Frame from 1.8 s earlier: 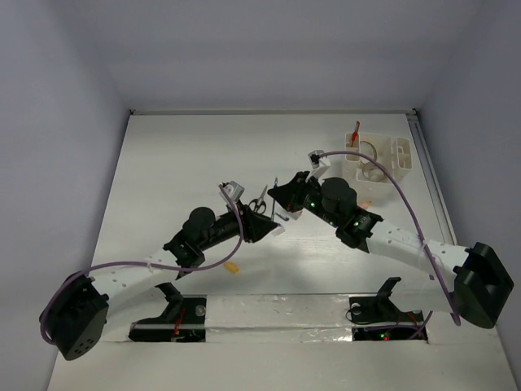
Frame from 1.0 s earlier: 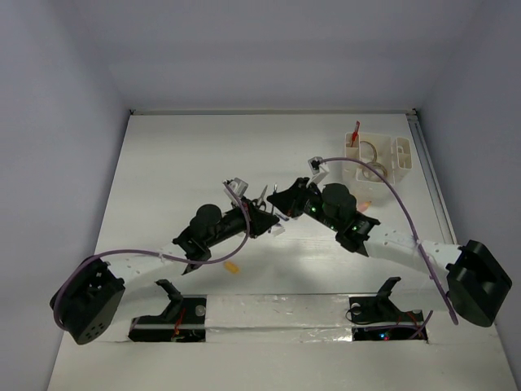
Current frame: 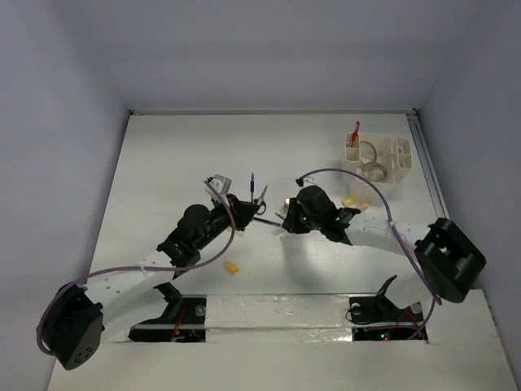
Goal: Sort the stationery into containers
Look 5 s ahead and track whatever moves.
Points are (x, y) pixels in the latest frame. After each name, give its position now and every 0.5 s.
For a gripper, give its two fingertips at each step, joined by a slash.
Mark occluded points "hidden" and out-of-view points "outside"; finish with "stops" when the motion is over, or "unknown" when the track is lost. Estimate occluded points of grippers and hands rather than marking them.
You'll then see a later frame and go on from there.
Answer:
blue pen cap: (282, 217) (282, 217) (280, 216) (277, 214) (277, 212) (276, 204) (275, 191) (273, 177) (270, 172) (265, 172) (261, 172)
robot's right gripper: (283, 224)/(286, 224) (279, 219)/(287, 219) (277, 212)/(287, 213) (273, 207)/(281, 207) (272, 206)/(279, 206) (273, 207)/(278, 206) (276, 206)/(277, 206) (269, 179)/(271, 178) (265, 155)/(267, 155) (254, 159)/(255, 159) (257, 161)/(259, 161)

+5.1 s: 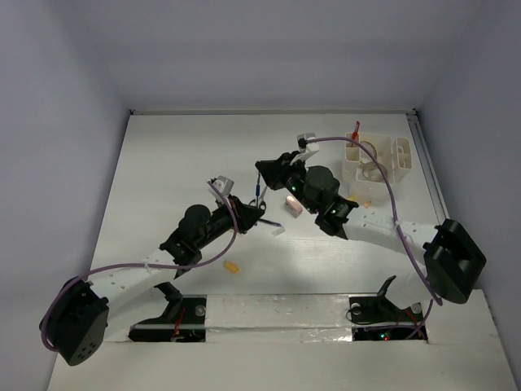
blue pen: (257, 200) (256, 199) (255, 199) (255, 199) (256, 200) (257, 201) (257, 202) (262, 205) (266, 210) (263, 207) (259, 200)
blue pen cap: (260, 172) (260, 172) (259, 173) (259, 173) (258, 174) (258, 176) (259, 180) (265, 182) (271, 187) (269, 184) (262, 176)
robot's left gripper: (262, 208)/(263, 209) (260, 207)/(262, 208) (259, 206)/(261, 207) (260, 207)/(261, 207) (260, 208)/(262, 208) (259, 207)/(261, 207) (261, 209)/(262, 210) (265, 209)/(266, 210) (267, 218)/(269, 218) (270, 219)/(271, 220) (260, 211)/(262, 212)
robot's right gripper: (258, 161)/(259, 161) (258, 161)/(260, 161) (257, 162)/(258, 162) (257, 163)/(258, 162) (257, 162)/(259, 162) (256, 165)/(257, 165) (255, 174)/(256, 174) (262, 176)/(263, 175) (270, 188)/(271, 187) (278, 190)/(279, 190) (274, 205)/(289, 199)

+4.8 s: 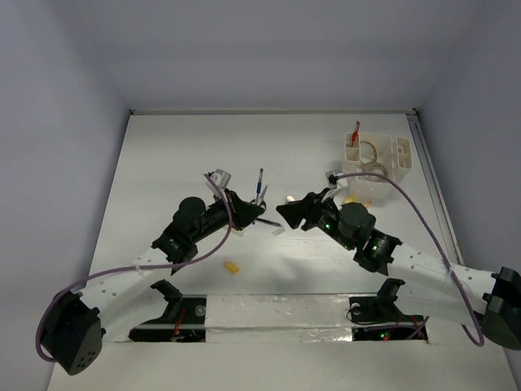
blue pen: (257, 198) (261, 203) (262, 204) (293, 169) (342, 126) hidden hidden (348, 141) stops
blue pen cap: (260, 174) (264, 179) (265, 182) (300, 149) hidden hidden hidden (347, 136) stops
robot's left gripper: (262, 208)/(263, 208) (264, 212)/(265, 213) (266, 214)/(268, 215) (258, 210)/(271, 221) (254, 210)/(270, 223) (256, 212)/(271, 225) (257, 213)/(272, 226) (254, 212)/(270, 222) (235, 199)/(254, 205) stops
robot's right gripper: (278, 204)/(287, 201) (260, 195)/(275, 187) (256, 190)/(259, 189) (285, 159)/(287, 159) (353, 102)/(356, 103) (359, 108)/(361, 108) (351, 115)/(369, 117) (328, 129)/(330, 130) (277, 204)/(281, 202) (267, 224)/(274, 218) (266, 224)/(268, 223)

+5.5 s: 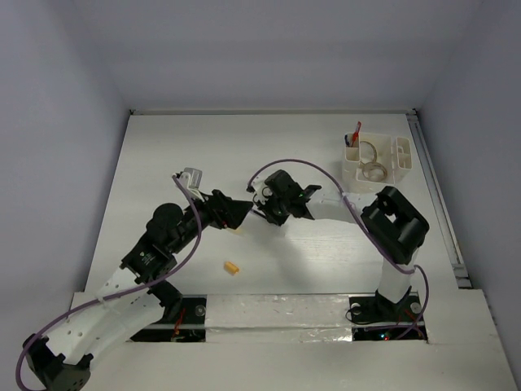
dark purple marker: (267, 218) (267, 218) (264, 226) (262, 230) (260, 233) (257, 218) (247, 197) (252, 192) (254, 188) (252, 180) (262, 196)
robot's left gripper: (231, 198)/(251, 202) (238, 207)/(255, 212) (235, 209)/(252, 217) (255, 228)/(259, 232) (256, 232)/(257, 234) (252, 218)/(254, 219) (243, 199)/(244, 200) (246, 194)/(247, 194) (248, 195)/(249, 196) (252, 209)/(257, 213) (254, 212)/(261, 218)
robot's right gripper: (268, 220)/(269, 220) (265, 219)/(265, 218) (264, 228)/(263, 227) (261, 231)/(260, 230) (261, 233)/(261, 232) (270, 214)/(270, 194) (274, 191)/(282, 184) (255, 193)/(258, 186) (250, 183)/(250, 183) (250, 169)/(251, 168) (258, 191)/(258, 190)

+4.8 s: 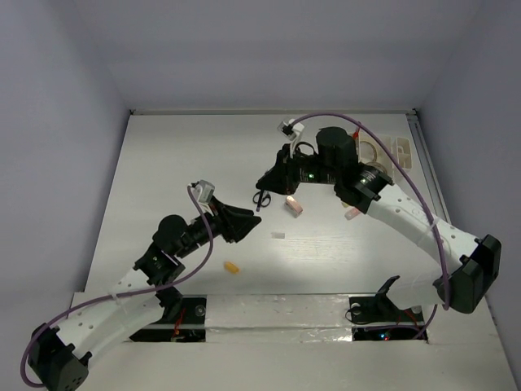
dark purple marker: (261, 194) (262, 200) (254, 201) (251, 201) (244, 198) (223, 188) (218, 190) stops
robot's left gripper: (253, 211)/(259, 216) (256, 213)/(264, 220) (263, 214)/(265, 217) (262, 211)/(263, 213) (255, 212)/(256, 213) (237, 202)/(239, 202) (231, 202)/(233, 202) stops
robot's right gripper: (256, 184)/(256, 184) (255, 195)/(256, 194) (247, 198)/(247, 198) (248, 201)/(254, 192) (268, 208)/(274, 200) (275, 230)/(284, 225) (269, 248)/(282, 243) (265, 237)/(280, 232) (270, 232)/(276, 230) (264, 229)/(271, 226) (268, 225)/(270, 224)

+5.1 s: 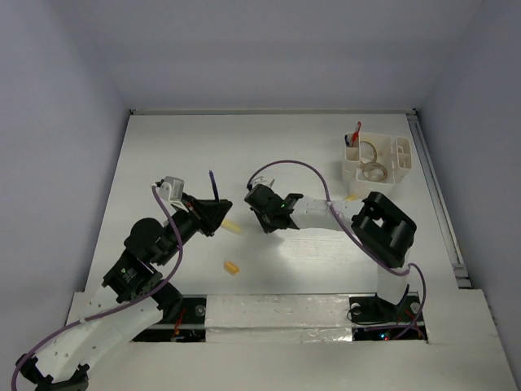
dark purple marker: (214, 188) (235, 200) (251, 208) (256, 209) (256, 206) (255, 204) (255, 203) (255, 201) (258, 200) stops
clear marker cap: (269, 232) (270, 202) (267, 175) (256, 169) (255, 172) (254, 173) (256, 175) (256, 177) (261, 177) (263, 177) (266, 181)
robot's left gripper: (229, 201)/(231, 201) (246, 212)/(248, 212) (262, 223)/(263, 223) (265, 223)/(266, 224) (266, 219)/(267, 220) (265, 218)/(266, 219) (264, 217)/(265, 218) (263, 214)/(265, 215) (264, 212)/(266, 213) (265, 212)/(267, 213) (265, 217)/(266, 218)
robot's right gripper: (270, 223)/(270, 223) (277, 217)/(277, 217) (267, 172)/(267, 172) (257, 166)/(257, 166) (255, 168)/(255, 168) (254, 169)/(254, 169) (256, 171)/(256, 171) (254, 175)/(254, 175) (259, 177)/(259, 177) (261, 178)/(261, 178) (264, 185)/(264, 185)

